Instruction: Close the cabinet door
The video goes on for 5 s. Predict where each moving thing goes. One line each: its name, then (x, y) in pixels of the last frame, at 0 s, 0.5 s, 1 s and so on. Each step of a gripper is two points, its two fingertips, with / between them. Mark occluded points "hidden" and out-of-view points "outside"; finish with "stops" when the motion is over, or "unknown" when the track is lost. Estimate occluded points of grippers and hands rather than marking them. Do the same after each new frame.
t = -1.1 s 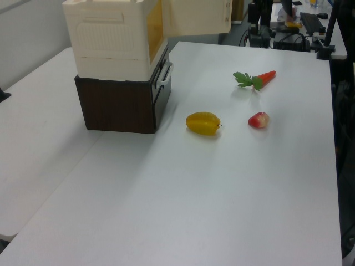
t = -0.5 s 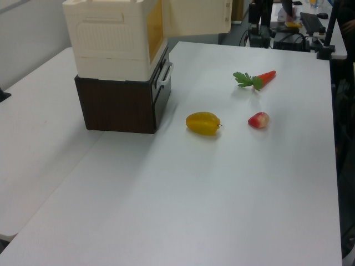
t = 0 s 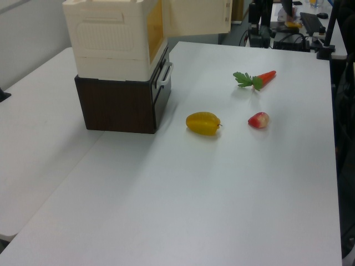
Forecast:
cream cabinet door: (197, 15) (197, 15) (197, 15) (197, 15) (197, 15) (197, 15) (197, 15) (197, 15) (197, 15) (195, 16) (185, 20)
gripper: (264, 26)/(255, 34) (264, 26)/(255, 35) (264, 25)/(255, 34) (265, 25)/(256, 33) (262, 27)/(254, 36) (255, 29)/(247, 37) (260, 22)/(258, 25) (262, 11)/(262, 11) (244, 13)/(243, 13) (227, 15)/(227, 15) (213, 23)/(213, 24)

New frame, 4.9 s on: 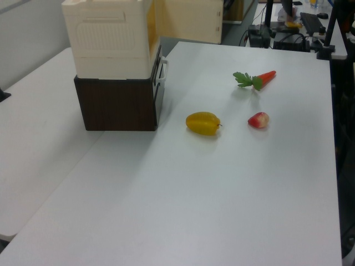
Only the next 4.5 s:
cream cabinet door: (189, 18) (173, 24) (161, 28) (160, 28) (155, 29) stops
gripper: (216, 21)/(216, 21) (208, 30)/(208, 30) (195, 39)/(195, 39) (176, 42)/(176, 42) (157, 37)/(157, 38) (154, 37)/(153, 38) (150, 37)/(149, 38) (153, 43)/(152, 44) (197, 52)/(196, 52) (247, 43)/(243, 48)

